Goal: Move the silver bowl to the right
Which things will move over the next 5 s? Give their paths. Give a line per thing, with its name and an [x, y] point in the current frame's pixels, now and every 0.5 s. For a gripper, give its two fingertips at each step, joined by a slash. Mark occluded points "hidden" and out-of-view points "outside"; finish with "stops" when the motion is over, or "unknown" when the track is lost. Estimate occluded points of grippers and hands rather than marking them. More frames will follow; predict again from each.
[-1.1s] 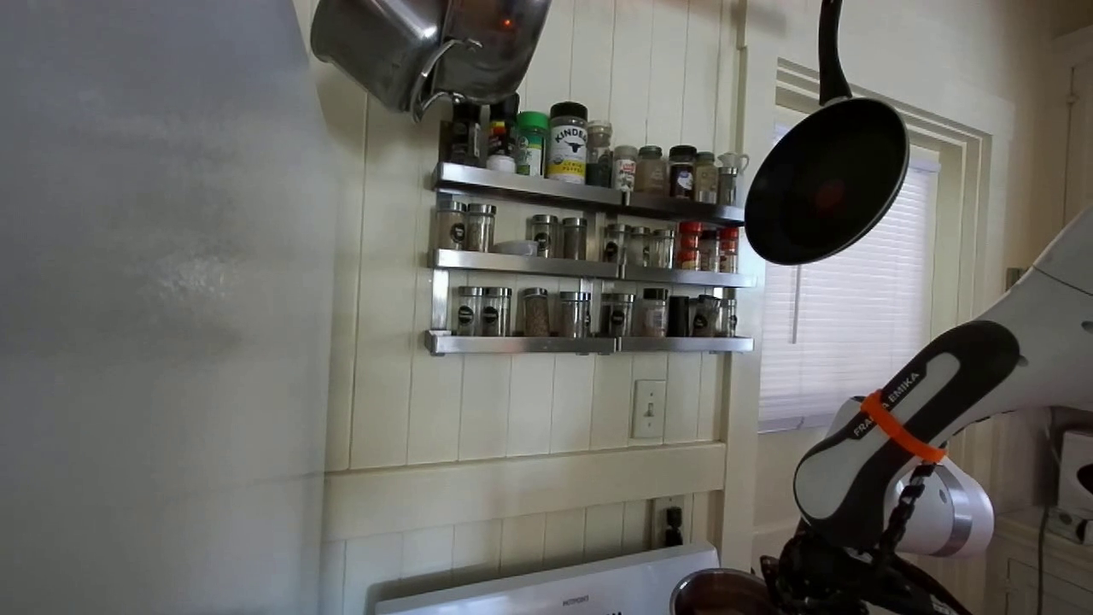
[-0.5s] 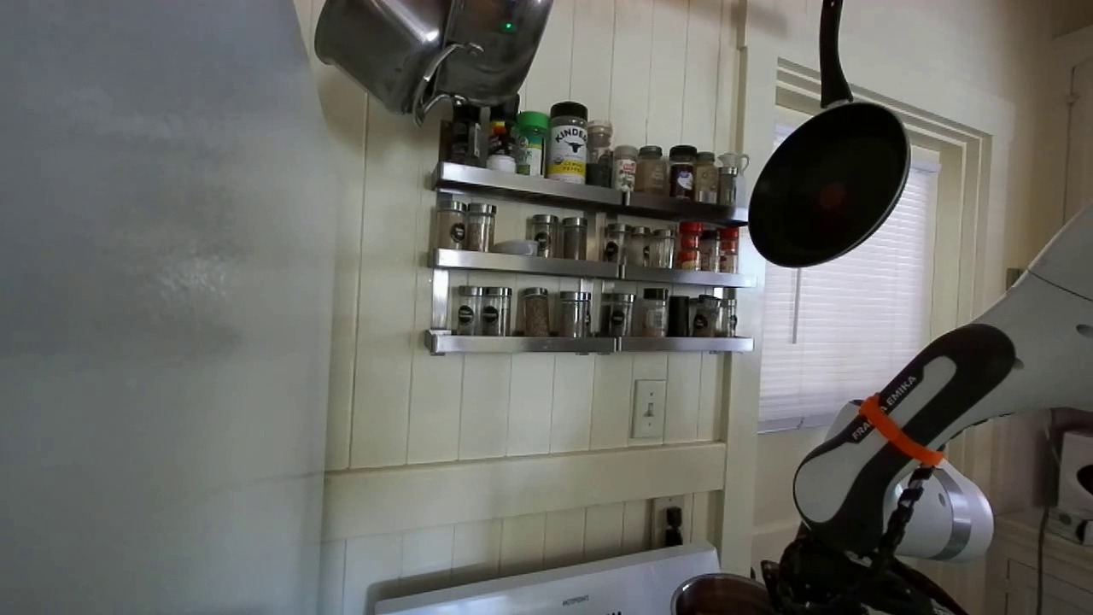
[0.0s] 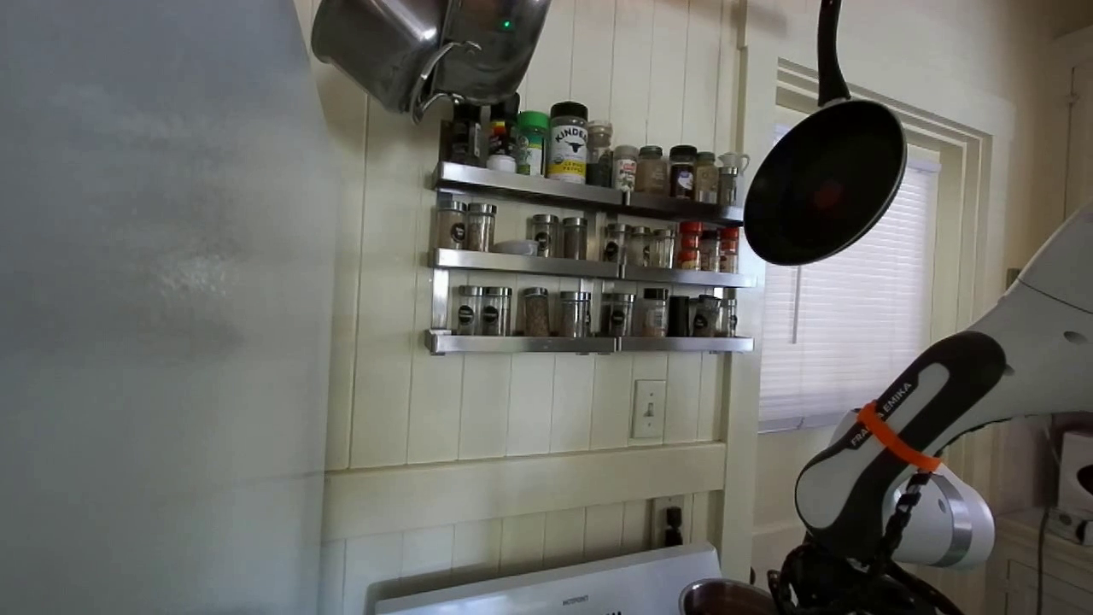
gripper: outside outside outside [832, 607]/[766, 584] [838, 598]/[773, 582] [840, 592]/[776, 576] [826, 596]/[762, 578] outside/[738, 601] outside outside outside

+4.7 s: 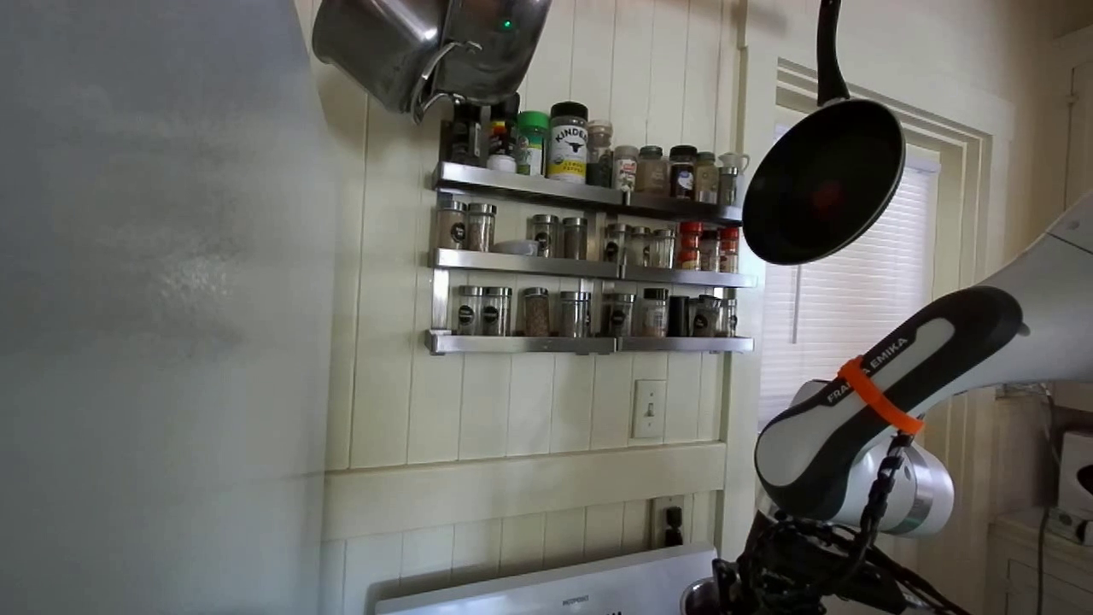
silver bowl: [738, 613] [735, 612] [734, 610] [734, 610] [734, 612] [734, 612] [736, 612] [730, 608] [722, 604] [706, 595] [701, 593]
gripper: outside outside outside outside/[737, 601] outside outside outside outside outside outside outside

